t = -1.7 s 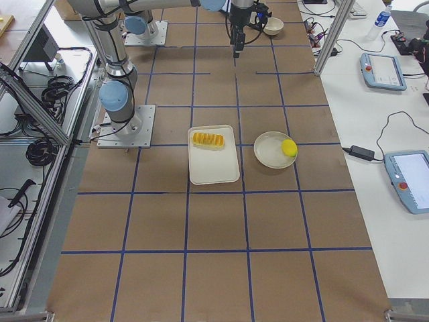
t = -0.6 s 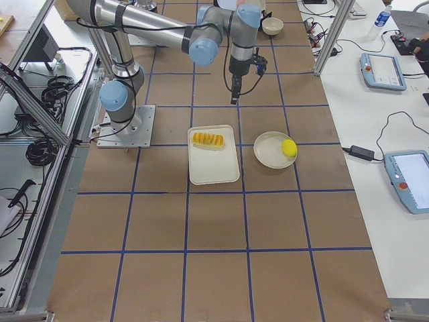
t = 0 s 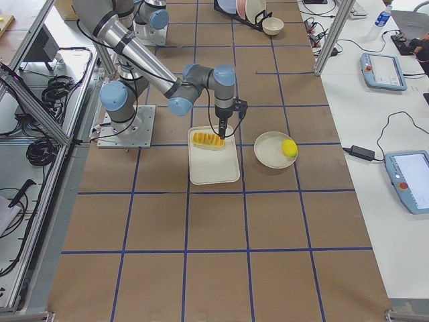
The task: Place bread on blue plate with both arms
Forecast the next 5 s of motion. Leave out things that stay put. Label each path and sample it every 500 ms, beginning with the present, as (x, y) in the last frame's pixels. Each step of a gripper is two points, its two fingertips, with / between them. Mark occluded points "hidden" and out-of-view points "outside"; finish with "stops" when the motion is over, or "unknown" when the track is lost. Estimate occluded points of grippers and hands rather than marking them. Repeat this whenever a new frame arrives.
yellow ridged bread: (208, 140) (208, 140) (208, 138) (208, 133) (208, 128) (227, 107) (244, 77) (251, 52) (247, 46) stops
blue plate: (227, 3) (227, 3) (227, 3) (227, 3) (227, 3) hidden hidden hidden (223, 11) (231, 32) (239, 53)
robot's left gripper: outside outside outside outside outside outside outside outside outside (238, 21)/(238, 22) (243, 44)/(243, 44)
robot's right gripper: (225, 126)/(223, 139) (218, 133)/(216, 146) (210, 134)/(208, 146) (208, 137)/(207, 144) (210, 130)/(210, 132) (227, 112)/(227, 115) (249, 75)/(249, 76) (253, 53)/(253, 54) (248, 48)/(248, 50) stops

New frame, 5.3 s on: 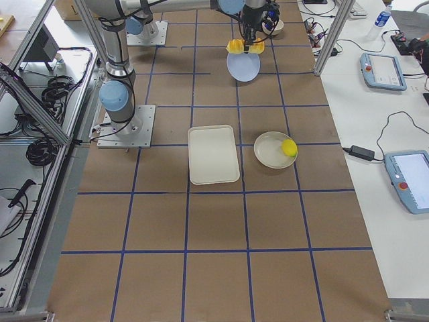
yellow ridged bread: (245, 46) (244, 49) (243, 51) (241, 56) (241, 61) (243, 61) stops
robot's left gripper: (246, 51)/(246, 52) (248, 52)/(249, 54) (244, 23)/(247, 30) outside/(234, 1) outside stops
robot's right gripper: (245, 49)/(246, 50) (244, 50)/(245, 51) (243, 53)/(244, 55) (242, 59)/(242, 61) (239, 63)/(240, 64) (243, 63)/(243, 64) (244, 63)/(245, 65) (242, 59)/(247, 68) (241, 57)/(248, 68) (247, 51)/(254, 63) (253, 52)/(256, 64)

